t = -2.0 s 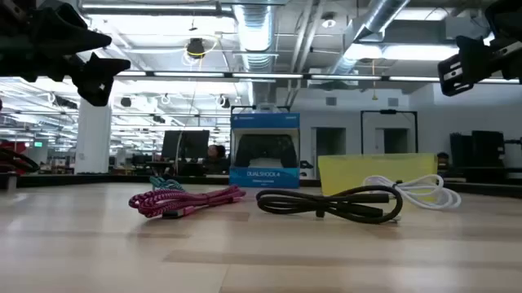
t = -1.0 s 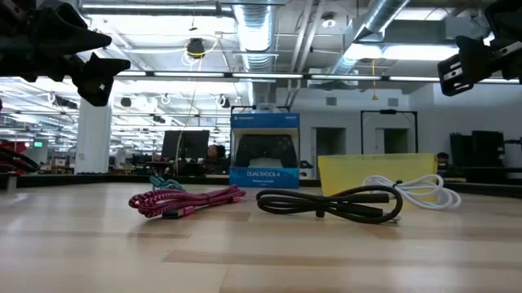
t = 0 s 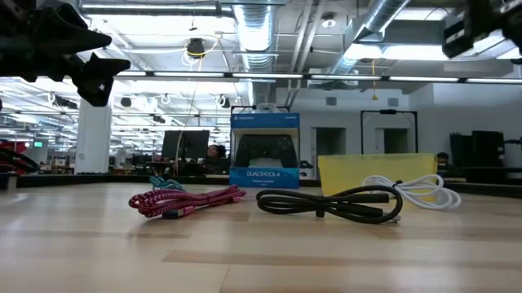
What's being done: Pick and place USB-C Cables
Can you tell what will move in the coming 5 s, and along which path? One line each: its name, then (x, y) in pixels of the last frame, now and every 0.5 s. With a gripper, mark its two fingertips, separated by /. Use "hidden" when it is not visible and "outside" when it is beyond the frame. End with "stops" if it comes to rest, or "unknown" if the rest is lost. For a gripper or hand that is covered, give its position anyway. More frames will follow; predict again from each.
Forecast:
robot's left gripper: (128, 66)/(111, 45) (137, 71)/(129, 50) (141, 75)/(136, 55) (141, 76)/(138, 58) (139, 40)/(133, 16) outside (131, 24)/outside (152, 104)/(153, 88) (160, 162)/(172, 158) (159, 195)/(172, 195) (148, 174)/(162, 172)
robot's right gripper: outside outside outside outside outside/(413, 4) (384, 12)/(385, 34) (426, 64)/(435, 85) (466, 89)/(472, 109) (445, 91)/(452, 110) (437, 87)/(443, 106) (431, 86)/(437, 104)

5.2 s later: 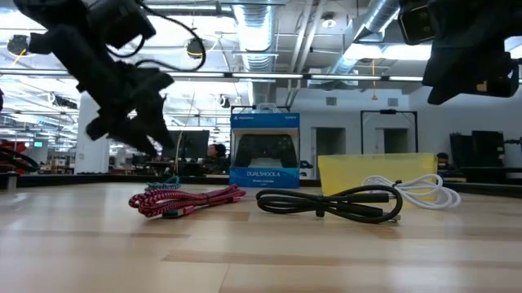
teal braided cable: (164, 186) (164, 186) (164, 186) (164, 186) (165, 186) (166, 186) (166, 186) (182, 73) (204, 5) (251, 5) (310, 7)
robot's left gripper: (157, 155)/(170, 149) (168, 145)/(156, 149) (171, 146)/(157, 150) (173, 149)/(157, 152) (169, 185)/(153, 190) (160, 202)/(153, 204) (176, 194)/(176, 194) (207, 116)/(207, 116) outside outside (326, 1)/(326, 0)
robot's right gripper: (430, 84)/(436, 103) (425, 85)/(430, 103) (425, 85)/(429, 103) (425, 85)/(429, 103) (422, 85)/(426, 103) (421, 85)/(426, 103) (416, 84)/(421, 102) (409, 80)/(414, 98) (384, 77)/(389, 94) (346, 58)/(353, 76) (382, 13)/(386, 27)

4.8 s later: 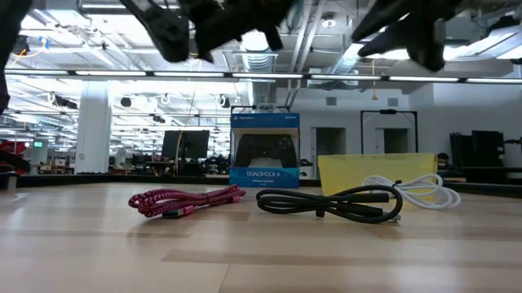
teal braided cable: (294, 4) (323, 10) (324, 10) (326, 13) (333, 25) (337, 43) (337, 48) (337, 48) (337, 55) (345, 63) (374, 75)
robot's left gripper: outside outside outside outside (340, 22)/(340, 21) (343, 34)/(343, 33) (345, 40)/(345, 39) (346, 41)/(346, 40) (346, 45)/(346, 44) (348, 59)/(348, 54) (341, 56)/(331, 34)
robot's right gripper: (357, 38)/(363, 55) (407, 6)/(410, 14) outside (373, 13)/(374, 23) (360, 15)/(364, 33) (347, 18)/(351, 36) (346, 13)/(349, 33) (337, 24)/(341, 41) (341, 34)/(342, 37) (345, 43)/(345, 44) (366, 51)/(366, 51)

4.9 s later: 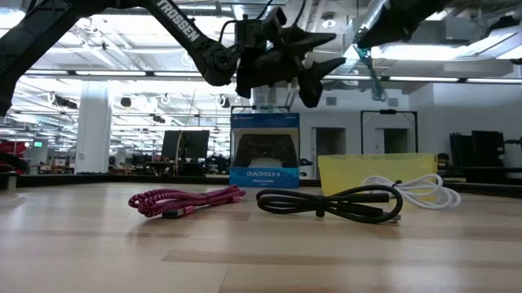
teal braided cable: (368, 67) (398, 110) (386, 122) (383, 152) hidden hidden hidden hidden hidden hidden hidden
robot's left gripper: (344, 57)/(336, 37) (335, 56)/(324, 31) (274, 93)/(271, 73) (247, 51)/(242, 33) (235, 40)/(229, 21) (234, 43)/(227, 24) (234, 43)/(227, 24) (229, 44)/(221, 26) (172, 98)/(163, 82) (201, 133)/(209, 127) (218, 192)/(230, 192)
robot's right gripper: (359, 46)/(359, 46) (376, 95)/(377, 95) (359, 113)/(360, 114) (361, 149)/(361, 149) (364, 177)/(365, 177) (357, 185)/(359, 185) (354, 185)/(359, 184) (347, 137)/(353, 139) (371, 58)/(378, 69) (374, 60)/(381, 71) (376, 63)/(383, 73)

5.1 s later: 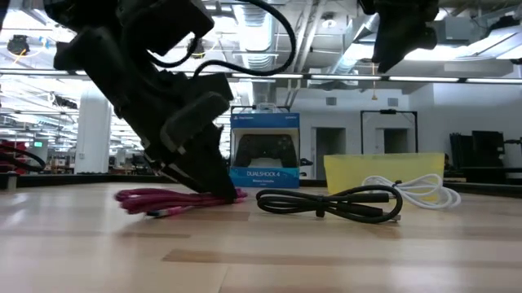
pink braided cable: (179, 200) (166, 195) (163, 146) (191, 47) (232, 21) (270, 18) (302, 22) (333, 27) (334, 35) stops
robot's left gripper: (219, 200)/(231, 201) (211, 216)/(211, 216) (216, 146)/(216, 146) (226, 29)/(226, 29) outside outside (315, 1)/(315, 1) (342, 4)/(342, 3) (346, 10)/(346, 10) stops
robot's right gripper: (376, 62)/(383, 72) (378, 59)/(385, 69) (373, 58)/(378, 66) outside (391, 7)/(387, 18) (382, 17)/(380, 29) (368, 33)/(367, 50) (356, 35)/(356, 53) (344, 31)/(344, 52) (327, 26)/(327, 49) (327, 39)/(327, 49)

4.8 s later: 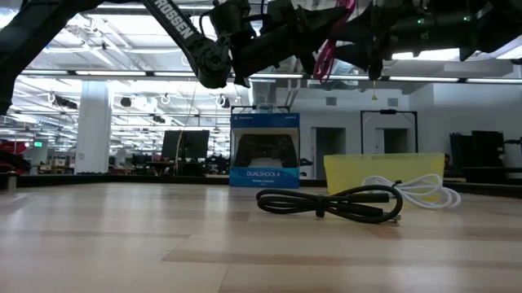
pink braided cable: (334, 37) (334, 41) (344, 42) (361, 41) (378, 41) (388, 77) (393, 116) (384, 141) hidden hidden hidden
robot's left gripper: (346, 10)/(346, 10) (347, 15)/(347, 14) (348, 27)/(347, 21) (332, 30)/(323, 14) outside (264, 56)/(268, 52) (232, 76)/(234, 74) (219, 99)/(220, 98) stops
robot's right gripper: (327, 35)/(327, 52) (327, 46)/(327, 48) (328, 48)/(328, 49) (348, 38)/(348, 39) (372, 42)/(373, 42) (386, 74)/(387, 75) (392, 122)/(392, 122) (386, 148)/(386, 148) (390, 173)/(390, 173) (389, 184)/(389, 184) (384, 184)/(386, 182)

